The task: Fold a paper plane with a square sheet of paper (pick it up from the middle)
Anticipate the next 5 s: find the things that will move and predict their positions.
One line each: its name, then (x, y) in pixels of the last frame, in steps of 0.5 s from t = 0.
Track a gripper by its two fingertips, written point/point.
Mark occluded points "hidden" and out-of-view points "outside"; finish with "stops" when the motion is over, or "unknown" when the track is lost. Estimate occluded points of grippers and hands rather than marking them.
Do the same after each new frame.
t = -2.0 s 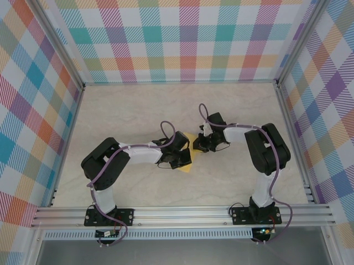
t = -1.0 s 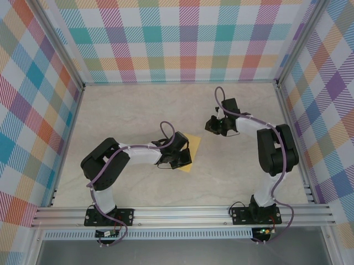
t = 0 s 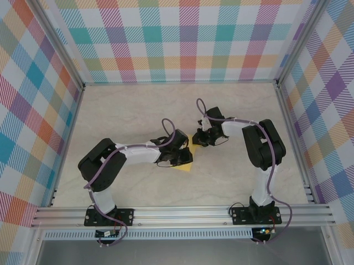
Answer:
robot's left gripper: (189, 161)/(191, 160) (194, 154)/(195, 153) (194, 157)/(194, 157) (191, 165)/(192, 164) (188, 171)/(189, 171) (173, 154)/(180, 152) (159, 161)/(169, 155) (167, 163)/(176, 157) (168, 165)/(178, 158) (171, 164)/(180, 158) (173, 164)/(183, 159)
robot's right gripper: (193, 144)/(193, 144) (191, 143)/(192, 144) (191, 144)/(192, 144) (191, 144)/(192, 144) (191, 144)/(192, 144) (191, 134)/(195, 135) (187, 133)/(194, 135) stops

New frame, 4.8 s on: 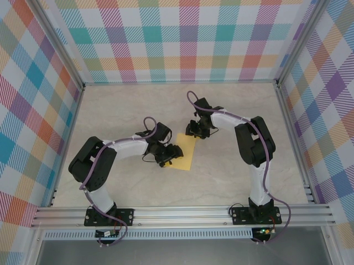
robot's left gripper: (172, 164)/(182, 158) (173, 164)/(183, 160) (176, 159)/(185, 155) (175, 151)/(184, 148) (167, 160)/(177, 157) (168, 165)/(178, 161) (170, 165)/(179, 161) (171, 165)/(181, 162) (174, 160)/(182, 156) (176, 153)/(183, 150) (176, 157)/(179, 155)

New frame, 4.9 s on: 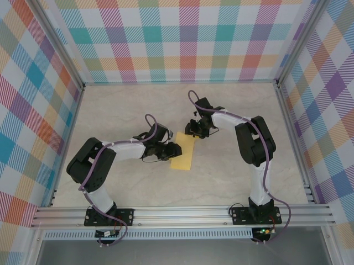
yellow folded paper: (183, 151) (181, 153) (179, 154) (177, 153) (176, 148) (178, 148) (180, 151) stops
robot's left gripper: (176, 155)/(181, 154) (175, 157)/(178, 156) (174, 157)/(177, 156) (173, 156)/(173, 156) (171, 149)/(171, 148) (177, 149)/(177, 149) (176, 154)/(180, 152) (175, 157)/(179, 154) (182, 152)/(186, 149) (183, 151)/(188, 147) (182, 151)/(189, 146)
robot's right gripper: (187, 135)/(193, 137) (187, 140)/(192, 142) (187, 145)/(191, 146) (185, 143)/(189, 145) (186, 140)/(190, 142) (190, 134)/(194, 135) (186, 143)/(190, 145) (183, 144)/(187, 146) (184, 145)/(187, 147) (183, 143)/(187, 145) (190, 136)/(195, 140)

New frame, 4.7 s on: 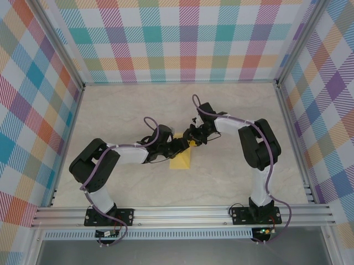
robot's left gripper: (182, 151)/(189, 147) (182, 150)/(188, 146) (183, 150)/(188, 147) (183, 150)/(187, 146) (179, 148)/(184, 145) (168, 149)/(174, 145) (164, 149)/(169, 146) (174, 149)/(178, 147) (180, 147)/(182, 146) stops
robot's right gripper: (184, 141)/(188, 143) (194, 141)/(200, 144) (192, 146)/(195, 148) (192, 151)/(193, 151) (190, 149)/(190, 149) (185, 151)/(185, 151) (184, 155)/(184, 155) (186, 151)/(186, 151) stops

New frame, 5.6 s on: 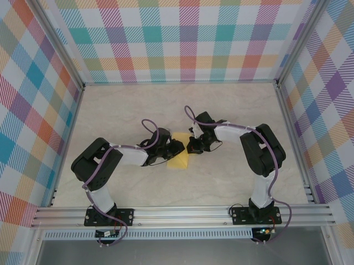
robot's left gripper: (182, 149)/(184, 148) (181, 150)/(183, 149) (181, 150)/(183, 149) (180, 151)/(182, 150) (180, 152)/(182, 150) (179, 152)/(181, 151) (179, 152)/(181, 151) (179, 152)/(181, 151) (179, 152)/(181, 151) (178, 152)/(180, 151) (174, 152)/(176, 151)
robot's right gripper: (188, 153)/(188, 153) (188, 153)/(188, 153) (188, 153)/(188, 153) (188, 153)/(188, 153) (188, 153)/(188, 153) (188, 153)/(188, 153) (189, 147)/(192, 147) (186, 152)/(187, 152) (186, 156)/(187, 156) stops

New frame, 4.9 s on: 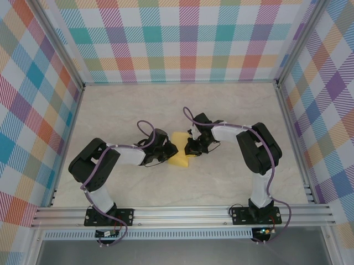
robot's left gripper: (174, 152)/(176, 151) (173, 152)/(175, 151) (168, 146)/(170, 145) (177, 146)/(179, 145) (175, 153)/(176, 152) stops
robot's right gripper: (186, 155)/(187, 156) (186, 155)/(187, 156) (186, 155)/(187, 156) (186, 155)/(187, 155) (186, 155)/(187, 155) (183, 151)/(185, 151) (181, 159)/(183, 159) (182, 163)/(183, 163) (182, 164)/(183, 164) (182, 166)/(183, 166) (183, 167)/(185, 168)

